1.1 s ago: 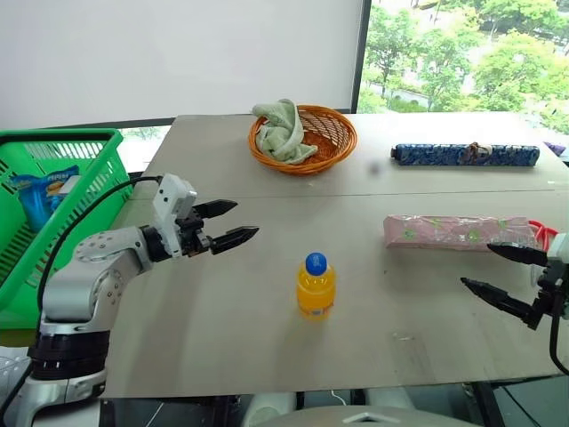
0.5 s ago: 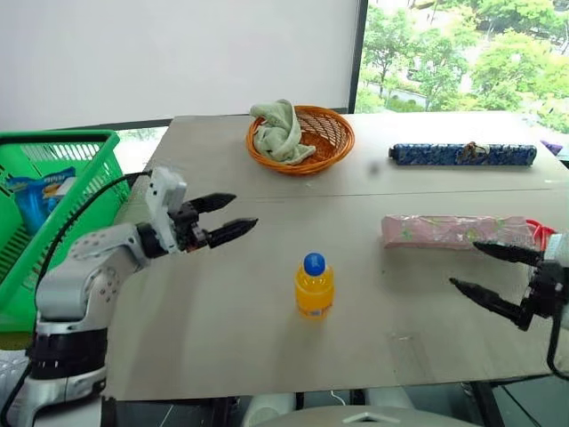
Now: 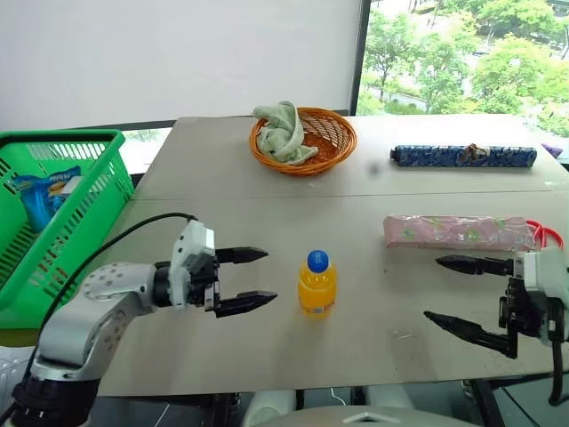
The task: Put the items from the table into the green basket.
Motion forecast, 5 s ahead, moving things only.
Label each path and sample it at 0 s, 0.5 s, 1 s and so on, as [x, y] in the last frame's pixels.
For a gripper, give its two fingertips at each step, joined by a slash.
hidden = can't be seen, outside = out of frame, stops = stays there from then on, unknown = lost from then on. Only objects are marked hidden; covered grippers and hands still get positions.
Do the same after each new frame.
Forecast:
orange juice bottle with blue cap: [316, 286] [313, 286] [309, 284] [303, 270] [101, 79] [31, 117] [19, 192] [9, 253] hidden hidden hidden
long pink wrapped box: [458, 233] [453, 231] [448, 228] [445, 227] [449, 230] [456, 234] [460, 236] [454, 234] [410, 213] [389, 206] [377, 202]
left gripper: [269, 254]/[277, 294] [295, 262]/[303, 309] [309, 260]/[319, 307] [308, 258]/[320, 292] [108, 82]/[136, 81] [111, 73]/[137, 75] [186, 94]/[213, 105] [271, 125]/[297, 145] [397, 199]/[410, 227] [382, 192]/[389, 230] [369, 193]/[377, 220]
right gripper: [435, 260]/[423, 312] [428, 256]/[421, 317] [419, 245]/[415, 311] [406, 227]/[395, 286] [314, 101]/[290, 154] [310, 106]/[287, 160] [337, 127]/[315, 178] [378, 154]/[354, 199] [469, 198]/[435, 238] [490, 222]/[453, 260] [491, 219]/[452, 256]

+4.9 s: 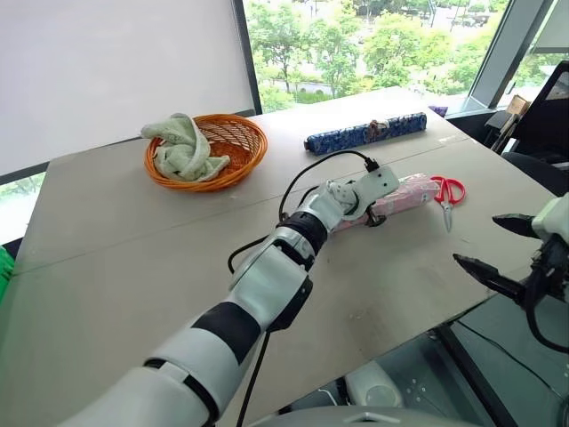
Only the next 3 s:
long pink wrapped box: [378, 203] [374, 200] [370, 199] [362, 191] [270, 148] [89, 101] [50, 115]
left gripper: [373, 194]/[380, 222] [361, 192]/[366, 216] [354, 190]/[361, 212] [340, 180]/[350, 200] [248, 152]/[265, 161] [69, 123]/[93, 124] [28, 135]/[52, 136]
right gripper: [492, 218]/[453, 255] [490, 221]/[452, 258] [490, 213]/[452, 250] [485, 197]/[447, 229] [399, 142]/[371, 178] [297, 92]/[276, 139] [276, 85]/[256, 136]

